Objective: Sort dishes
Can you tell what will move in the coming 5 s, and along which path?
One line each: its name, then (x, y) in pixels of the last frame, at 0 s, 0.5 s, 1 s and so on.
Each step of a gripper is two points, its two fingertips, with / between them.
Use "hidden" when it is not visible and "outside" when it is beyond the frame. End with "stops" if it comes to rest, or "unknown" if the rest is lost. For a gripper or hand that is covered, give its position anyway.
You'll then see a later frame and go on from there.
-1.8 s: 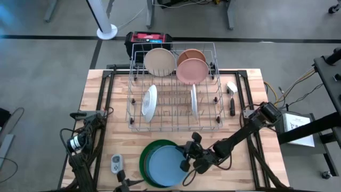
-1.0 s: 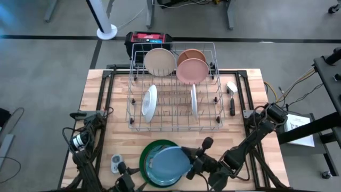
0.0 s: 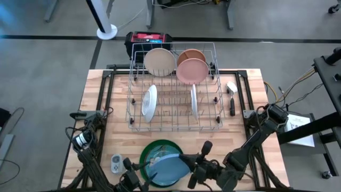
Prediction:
plain blue plate: (169, 169) (169, 167) (168, 165) (168, 164) (169, 161) (169, 158) (171, 148) (175, 111) (177, 75) (177, 60) (172, 64)
robot's left gripper: (151, 162)/(157, 172) (154, 166)/(157, 171) (155, 166)/(155, 167) (154, 162)/(155, 163) (154, 160)/(154, 161) (153, 158)/(155, 162) (150, 156)/(155, 165) (151, 154)/(155, 162) (141, 121)/(145, 127) (131, 106)/(137, 112) (130, 96)/(136, 102)
robot's right gripper: (179, 155)/(179, 155) (175, 158)/(175, 158) (175, 159)/(175, 158) (178, 159)/(180, 150) (178, 160)/(180, 149) (179, 152)/(179, 151) (184, 143)/(184, 142) (188, 106)/(189, 105) (188, 65)/(188, 64) (188, 53)/(189, 53) (181, 58)/(181, 58)

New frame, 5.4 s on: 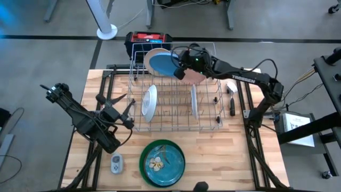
plain blue plate: (167, 64) (166, 67) (164, 69) (164, 73) (163, 73) (161, 73) (159, 73) stops
robot's left gripper: (128, 94)/(134, 100) (127, 94)/(133, 99) (127, 94)/(133, 99) (127, 94)/(133, 99) (127, 94)/(133, 99) (127, 94)/(133, 99) (127, 94)/(133, 99) (127, 94)/(133, 100) (129, 96)/(134, 102) (139, 112)/(144, 118) (148, 142)/(150, 150)
robot's right gripper: (176, 57)/(176, 57) (173, 60)/(173, 60) (172, 62)/(172, 61) (170, 65)/(171, 65) (169, 65)/(170, 65) (168, 66)/(168, 66) (168, 68)/(169, 66) (170, 67)/(171, 65) (179, 66)/(180, 63) (188, 94)/(188, 92) (197, 125)/(197, 122)

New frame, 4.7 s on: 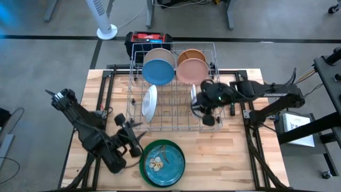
robot's left gripper: (143, 121)/(146, 128) (147, 151)/(149, 158) (148, 169)/(150, 176) (148, 175)/(150, 182) (146, 173)/(149, 178) (142, 171)/(147, 176) (142, 172)/(147, 175) (141, 166)/(146, 169) (142, 165)/(147, 168) stops
robot's right gripper: (191, 107)/(191, 105) (198, 135)/(198, 132) (195, 150)/(195, 145) (187, 158)/(187, 151) (181, 155)/(182, 149) (179, 153)/(181, 145) (178, 153)/(181, 144) (177, 154)/(181, 146) (175, 157)/(179, 149) (174, 158)/(178, 150) (173, 158)/(176, 152)

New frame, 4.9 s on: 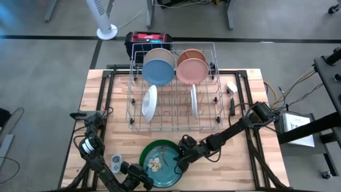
teal floral plate: (163, 166) (163, 166) (163, 165) (160, 166) (160, 166) (160, 166) (161, 167) (164, 168) (166, 171) (170, 171) (174, 170)
robot's left gripper: (144, 164)/(148, 167) (144, 164)/(149, 167) (144, 165)/(149, 168) (143, 166)/(148, 169) (145, 163)/(150, 167) (147, 165)/(148, 166) (150, 164)/(150, 165) (151, 165)/(151, 165) (153, 169)/(154, 169) (158, 168)/(159, 168) (162, 167)/(162, 167)
robot's right gripper: (174, 159)/(176, 152) (174, 153)/(175, 151) (173, 149)/(173, 149) (169, 148)/(169, 148) (167, 149)/(167, 149) (166, 147)/(166, 147) (166, 150)/(167, 146) (169, 151)/(170, 144) (178, 147)/(180, 137) (186, 155)/(185, 144) (192, 162)/(188, 151)

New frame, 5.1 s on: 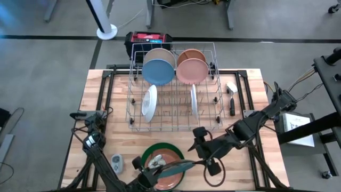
teal floral plate: (175, 169) (176, 165) (175, 160) (175, 156) (179, 149) (184, 132) (187, 119) (190, 106) (192, 103) (193, 102) (191, 100)
robot's left gripper: (163, 166)/(163, 166) (165, 162)/(165, 163) (165, 161)/(166, 162) (162, 157)/(168, 164) (162, 154)/(168, 164) (162, 154)/(167, 162) (153, 140)/(158, 148) (138, 121)/(145, 130) stops
robot's right gripper: (192, 163)/(188, 151) (191, 162)/(188, 152) (187, 150)/(187, 148) (186, 145)/(185, 144) (188, 139)/(188, 138) (188, 124)/(188, 123) (189, 101)/(189, 101) (192, 96)/(192, 96) (194, 96)/(194, 96) (195, 94)/(195, 94) (191, 94)/(191, 94)

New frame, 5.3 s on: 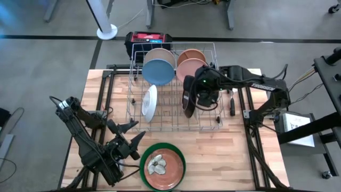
teal floral plate: (189, 99) (188, 100) (187, 100) (186, 102) stops
robot's right gripper: (190, 92)/(190, 92) (189, 94)/(188, 94) (187, 93)/(186, 93) (185, 94)/(185, 94) (184, 96)/(184, 95) (183, 96)/(183, 96) (183, 96)/(180, 95) (183, 92)/(180, 91) (184, 90)/(181, 88) (186, 90)/(183, 87) (193, 82)/(190, 79)

